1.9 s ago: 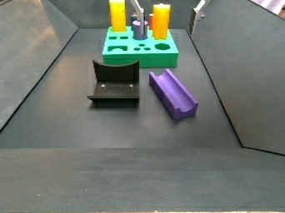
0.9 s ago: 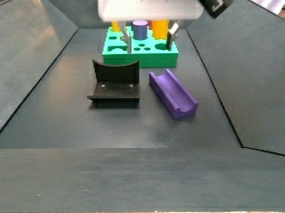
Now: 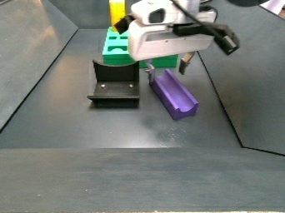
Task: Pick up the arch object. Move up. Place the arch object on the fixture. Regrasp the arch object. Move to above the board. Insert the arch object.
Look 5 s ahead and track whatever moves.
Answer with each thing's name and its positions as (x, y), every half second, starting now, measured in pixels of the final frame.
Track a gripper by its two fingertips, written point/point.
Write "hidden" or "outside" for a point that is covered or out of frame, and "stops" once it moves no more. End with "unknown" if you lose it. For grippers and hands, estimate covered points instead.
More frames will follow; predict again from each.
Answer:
purple arch block: (173, 93) (173, 93) (174, 93) (174, 93) (176, 91) (178, 84) (180, 74) (183, 60) (186, 45) (185, 24) (151, 26)
gripper: (153, 79)/(179, 73) (149, 88)/(175, 82) (157, 86)/(169, 84) (158, 87)/(170, 85) (159, 86)/(170, 83) (159, 77)/(171, 74) (159, 68)/(172, 65) (160, 55)/(173, 53) (162, 40)/(176, 39) (160, 22)/(175, 22) (134, 20)/(152, 21)

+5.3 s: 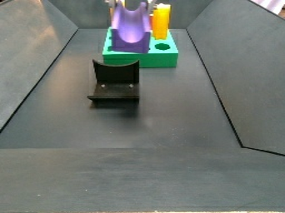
purple arch block: (130, 27) (120, 26) (112, 26) (116, 28) (118, 30) (118, 38) (118, 58) (117, 64) (116, 66) stops
gripper: (121, 19)/(139, 21) (106, 20)/(124, 22) (105, 17)/(122, 19) (108, 15)/(124, 16) (109, 13)/(125, 12) (110, 17)/(125, 16) (111, 42)/(125, 42) (111, 50)/(125, 50) (102, 49)/(133, 49) (98, 25)/(132, 26) outside

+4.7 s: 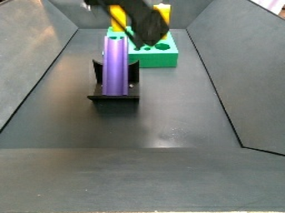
gripper: (96, 13)/(131, 13) outside outside outside outside outside outside outside outside (98, 23)/(133, 19) (100, 47)/(133, 43)

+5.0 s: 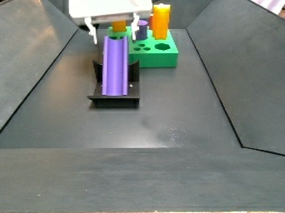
purple arch block: (115, 67) (114, 58) (112, 47) (109, 27) (106, 6) (130, 0) hidden hidden hidden hidden (134, 0)
gripper: (100, 47)/(133, 43) (109, 51)/(123, 50) (104, 33)/(120, 32) (99, 6)/(117, 6) outside outside outside outside outside outside outside

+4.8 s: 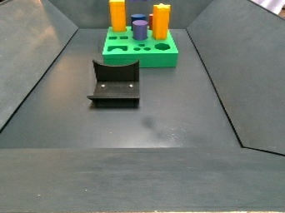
purple arch block: (136, 0) (130, 0) (121, 0) (112, 1) (111, 6) (111, 12) (113, 16) (113, 18) (113, 20) (112, 22) (113, 23)
gripper: outside outside outside outside outside outside (104, 1)/outside (107, 7)/(120, 6) (104, 7)/(117, 6) (103, 8)/(116, 7) (106, 9)/(119, 8)

